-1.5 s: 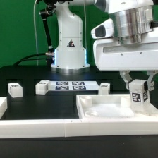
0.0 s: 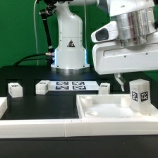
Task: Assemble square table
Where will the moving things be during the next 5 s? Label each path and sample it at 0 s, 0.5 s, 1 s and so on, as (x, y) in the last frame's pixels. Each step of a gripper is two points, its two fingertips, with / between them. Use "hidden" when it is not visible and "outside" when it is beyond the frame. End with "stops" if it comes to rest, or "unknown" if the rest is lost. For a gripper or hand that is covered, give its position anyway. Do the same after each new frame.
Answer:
gripper: (130, 90)/outside (130, 92)/outside (129, 93)/(155, 85) (135, 91)/(147, 88) (134, 91)/(147, 89) (133, 90)/(146, 90) (136, 89)/(146, 91) (140, 89)/(147, 91) (132, 89)/(153, 92) (129, 91)/outside (130, 91)/outside

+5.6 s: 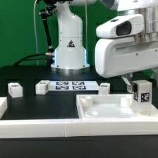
gripper: (134, 92)/(153, 87) (137, 90)/(149, 88) (135, 90)/(148, 90) (136, 89)/(147, 91) (138, 89)/(146, 91) (141, 88)/(146, 92) (133, 87)/(155, 92) (129, 89)/outside (129, 90)/outside (132, 91)/(154, 87) (136, 91)/(148, 88)

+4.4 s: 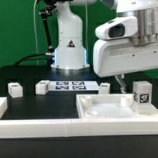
gripper: (129, 92)/(156, 87) (136, 91)/(148, 88) (135, 90)/(148, 89) (137, 89)/(149, 90) (141, 89)/(149, 92) (143, 88)/(148, 92) (141, 88)/(149, 93) (135, 87)/(156, 93) (131, 89)/outside (129, 91)/outside (136, 91)/(149, 90)

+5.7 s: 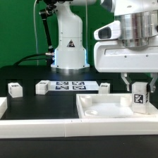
gripper: (135, 91)/(148, 91) (139, 90)/(148, 93) (142, 90)/(147, 93) (143, 90)/(147, 94) (136, 88)/(152, 95) (131, 89)/(157, 92) (128, 90)/outside (131, 91)/(155, 89) (135, 91)/(149, 90) (135, 90)/(148, 91) (138, 90)/(148, 92)

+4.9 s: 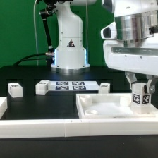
gripper: (138, 90)/(148, 92) (141, 90)/(148, 93) (137, 88)/(153, 94) (132, 89)/(157, 93) (129, 90)/outside (129, 92)/(157, 89) (132, 93)/(153, 90) (136, 92)/(149, 91) (135, 91)/(148, 92) (136, 90)/(147, 92) (138, 90)/(146, 93)

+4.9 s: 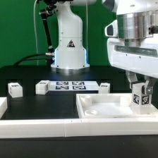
white table leg with tags: (141, 98) (142, 98) (142, 98) (142, 98) (142, 98) (142, 98) (142, 98) (142, 98) (138, 99) (133, 99) (131, 99)
white square tabletop: (114, 110) (114, 110) (114, 110) (114, 110) (114, 110) (114, 110) (114, 110) (113, 110) (111, 109) (108, 109) (106, 109)
gripper: (137, 90)/(146, 93) (139, 90)/(145, 93) (134, 88)/(153, 94) (130, 90)/(157, 93) (129, 92)/outside (130, 93)/(157, 89) (133, 93)/(151, 90) (136, 92)/(148, 91) (133, 92)/(147, 91) (128, 92)/(141, 93) (122, 91)/(135, 93)

